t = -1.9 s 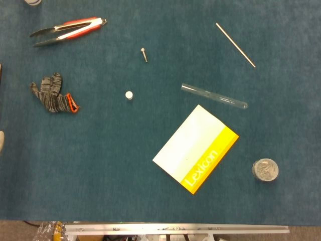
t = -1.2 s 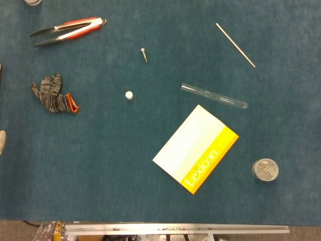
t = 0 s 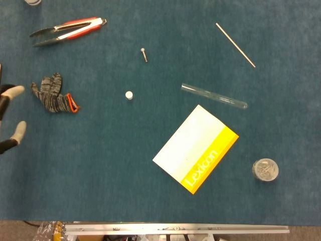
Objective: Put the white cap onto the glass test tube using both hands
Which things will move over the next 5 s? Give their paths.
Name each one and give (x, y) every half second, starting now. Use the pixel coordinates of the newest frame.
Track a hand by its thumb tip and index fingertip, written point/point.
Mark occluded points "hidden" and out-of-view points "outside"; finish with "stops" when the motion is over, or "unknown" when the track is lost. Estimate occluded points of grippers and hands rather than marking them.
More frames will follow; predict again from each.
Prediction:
left robot hand: (23, 123)/(23, 89) (69, 119)/(76, 89) (91, 111)/(97, 89) (107, 104)/(112, 88) (120, 102)/(121, 87) (129, 101)/(128, 88) (128, 101)/(128, 88) (131, 101)/(131, 90) (130, 100)/(130, 90) (129, 100)/(130, 91) (129, 101)/(131, 93)

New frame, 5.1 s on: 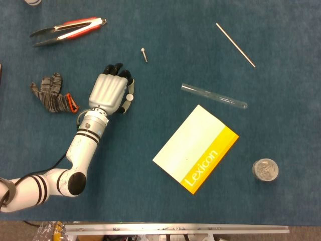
white cap: (130, 97) (127, 93) (107, 95) (95, 92) (93, 93) (93, 95) (93, 95) (92, 95) (88, 95) (86, 95) (85, 94)
left robot hand: (129, 101)/(131, 93) (126, 97)/(129, 89) (106, 99)/(108, 90) (94, 96)/(96, 87) (92, 97)/(94, 88) (92, 99)/(95, 90) (92, 100)/(95, 91) (91, 100)/(94, 91) (87, 100)/(90, 90) (85, 99)/(88, 90) (84, 99)/(87, 90)
right robot hand: outside outside outside (314, 106)/(310, 84) (285, 103)/(280, 83) (262, 103)/(256, 83) (246, 104)/(241, 85) (235, 103)/(230, 84) (221, 103)/(217, 84) (214, 102)/(209, 83) (211, 99)/(207, 84)

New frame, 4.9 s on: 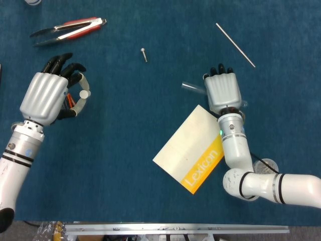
white cap: (85, 94) (86, 95) (87, 96) (88, 97) (90, 98) (91, 98) (91, 98) (89, 97) (85, 93) (90, 85) (101, 81)
glass test tube: (215, 94) (214, 93) (214, 92) (214, 92) (214, 92) (215, 93) (214, 94) (213, 94) (213, 89) (218, 81) (209, 86)
left robot hand: (84, 98)/(87, 89) (85, 99)/(88, 90) (86, 101)/(89, 92) (87, 101)/(90, 92) (89, 102)/(92, 93) (90, 102)/(94, 93) (90, 102)/(93, 93) (88, 102)/(91, 93) (84, 98)/(87, 89) (89, 90)/(92, 80) (100, 86)/(102, 76)
right robot hand: (211, 99)/(207, 83) (210, 98)/(207, 86) (210, 97)/(206, 87) (211, 99)/(206, 84) (212, 99)/(208, 84) (213, 99)/(210, 86) (212, 99)/(209, 90) (211, 98)/(208, 90) (213, 92)/(212, 85) (220, 86)/(219, 77) (211, 90)/(209, 81)

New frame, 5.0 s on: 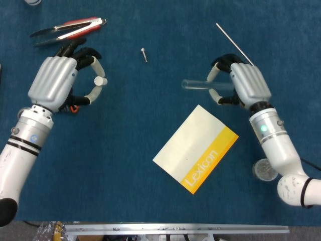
white cap: (101, 81) (108, 79) (115, 77) (122, 74) (126, 75) (133, 77) (133, 74) (134, 73) stops
glass test tube: (209, 86) (201, 89) (191, 89) (180, 86) (173, 83) (168, 83) (165, 83) (164, 82) (165, 80) stops
left robot hand: (100, 86)/(102, 76) (107, 84)/(109, 73) (114, 82)/(117, 71) (121, 79)/(123, 68) (125, 80)/(127, 69) (132, 82)/(134, 71) (133, 79)/(134, 68) (133, 78)/(135, 67) stops
right robot hand: (211, 90)/(209, 81) (203, 93)/(201, 85) (193, 93)/(191, 84) (182, 91)/(180, 81) (174, 88)/(173, 79) (169, 88)/(168, 78) (166, 88)/(165, 79) (166, 87)/(165, 78) (166, 85)/(165, 76) stops

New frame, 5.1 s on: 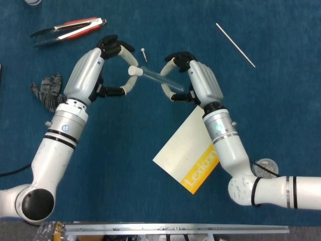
white cap: (135, 71) (136, 71) (136, 72) (135, 72) (136, 73) (136, 73) (138, 75) (139, 76) (137, 79) (146, 88) (161, 97)
glass test tube: (162, 79) (161, 79) (161, 79) (160, 80) (160, 80) (160, 80) (161, 78) (163, 77) (167, 78) (176, 84) (192, 93)
left robot hand: (135, 76)/(136, 66) (135, 76)/(137, 66) (136, 77)/(137, 66) (135, 77)/(136, 66) (136, 78)/(137, 67) (136, 78)/(137, 68) (138, 80)/(139, 70) (138, 81)/(139, 69) (129, 78)/(130, 50) (110, 74)/(109, 41) (93, 74)/(91, 37)
right robot hand: (163, 84)/(162, 75) (162, 84)/(161, 75) (161, 84)/(160, 75) (161, 84)/(160, 75) (161, 84)/(159, 75) (161, 84)/(159, 75) (161, 82)/(160, 73) (163, 81)/(161, 72) (169, 82)/(167, 73) (181, 87)/(179, 78) (197, 96)/(194, 87)

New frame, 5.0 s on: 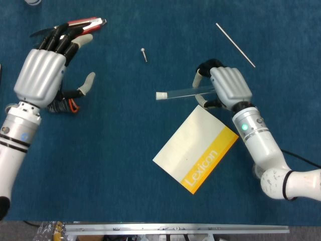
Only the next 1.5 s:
white cap: (161, 96) (160, 109) (160, 116) (160, 117)
glass test tube: (192, 92) (190, 101) (191, 104) (191, 104)
left robot hand: (94, 73)/(92, 37) (80, 85)/(78, 48) (73, 84)/(70, 48) (55, 84)/(52, 47)
right robot hand: (197, 95)/(195, 87) (193, 103)/(191, 95) (195, 97)/(188, 70) (252, 80)/(248, 43)

